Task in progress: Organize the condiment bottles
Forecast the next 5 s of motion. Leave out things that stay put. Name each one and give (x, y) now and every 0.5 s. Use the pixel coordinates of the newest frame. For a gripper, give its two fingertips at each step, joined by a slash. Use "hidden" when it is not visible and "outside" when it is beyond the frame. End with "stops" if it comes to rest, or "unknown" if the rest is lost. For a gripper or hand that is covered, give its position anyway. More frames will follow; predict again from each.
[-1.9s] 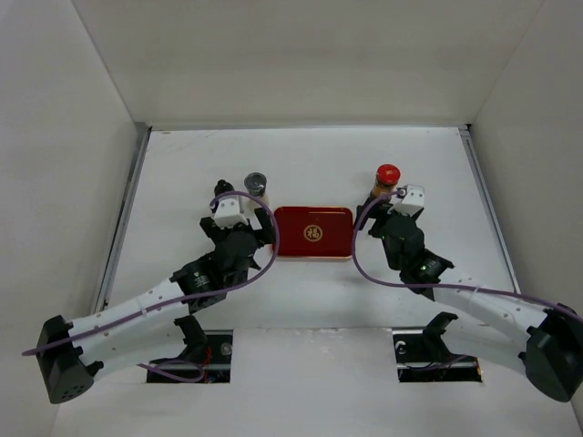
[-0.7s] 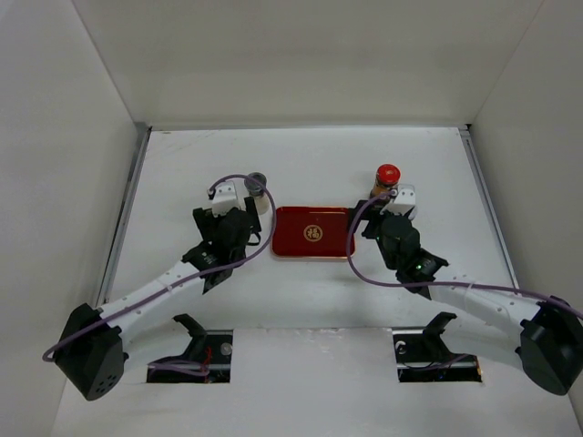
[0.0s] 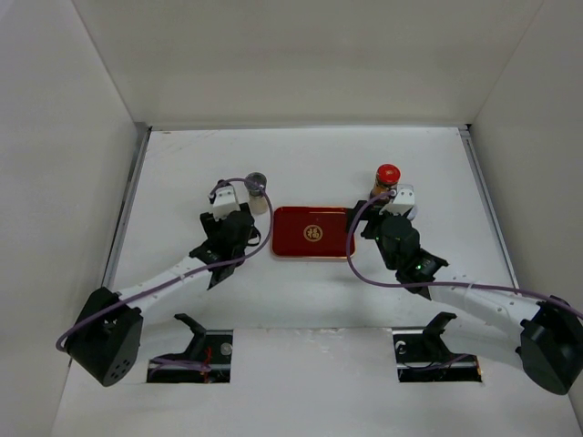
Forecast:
grey-capped clear shaker: (257, 193) (257, 193) (257, 193) (257, 193) (257, 193) (257, 193) hidden (257, 193) (266, 189) (309, 168) (344, 199)
robot's left gripper: (220, 225)/(243, 220) (253, 217)/(277, 216) (295, 198)/(318, 200) (298, 198)/(320, 201) (301, 197)/(323, 200) (286, 180)/(318, 180) (242, 178)/(274, 174) (243, 181)/(268, 177) (250, 178)/(271, 176) (299, 144)/(324, 145) (338, 180)/(359, 186)
robot's right gripper: (348, 209)/(378, 210) (349, 208)/(379, 210) (377, 202)/(395, 206) (380, 203)/(400, 209) (375, 202)/(404, 211) (376, 201)/(404, 210) (375, 202)/(403, 211) (373, 203)/(402, 212) (373, 201)/(402, 210) (380, 200)/(408, 210) (386, 199)/(414, 210)

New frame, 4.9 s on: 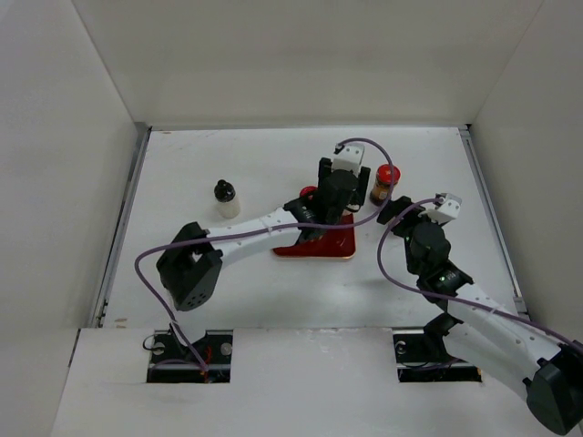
black-capped white bottle: (227, 199) (227, 199) (227, 199) (227, 199) (227, 199) (227, 199) hidden hidden hidden hidden (283, 213)
robot's left gripper: (337, 175)/(359, 181) (336, 182)/(357, 188) (333, 191)/(353, 197) (331, 189)/(358, 197) (329, 172)/(363, 180) (233, 178)/(267, 173) (216, 200)/(241, 193) (213, 192)/(235, 184) (216, 192)/(234, 186) (246, 189)/(265, 186) (272, 203)/(292, 203)

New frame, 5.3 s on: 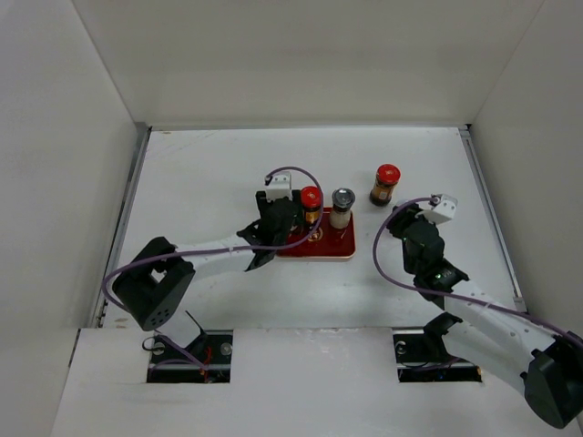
short white-lidded jar: (402, 218) hidden hidden hidden hidden hidden (314, 234) stops
red-lidded amber sauce jar: (384, 185) (384, 185) (384, 185) (384, 185) (384, 185) (384, 185) (384, 185) (384, 185) (384, 185) (386, 187) (386, 198)
robot's left gripper: (276, 203)/(296, 203) (269, 196)/(300, 194) (246, 215)/(276, 212) (229, 221)/(259, 216) (232, 224)/(261, 220) stops
robot's right gripper: (395, 206)/(405, 210) (395, 204)/(424, 217) (399, 210)/(419, 218) (357, 223)/(379, 226) (312, 226)/(334, 224) (298, 226)/(330, 222) (380, 173)/(411, 184) (373, 162)/(403, 168) (374, 182)/(403, 187) (378, 176)/(401, 181) (386, 190)/(410, 196)

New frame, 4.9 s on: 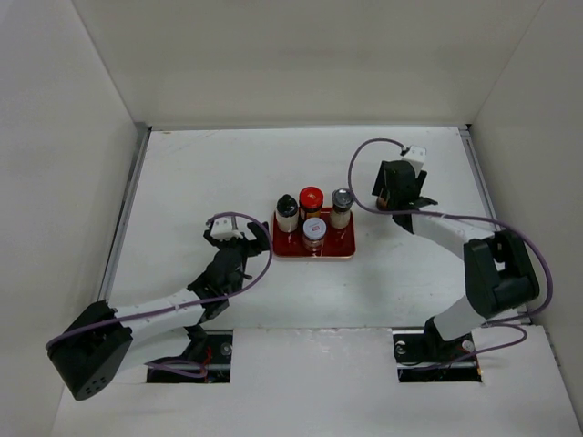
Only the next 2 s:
red-lidded amber sauce jar: (390, 192) (367, 225) (344, 229) stops
robot's left gripper: (236, 226)/(265, 221) (234, 225)/(266, 220) (226, 223)/(258, 216) (228, 222)/(260, 214) (235, 217)/(269, 210)
robot's right gripper: (383, 183)/(406, 189) (356, 211)/(381, 212) (333, 222)/(358, 221) (332, 212)/(364, 212) (378, 204)/(408, 215)

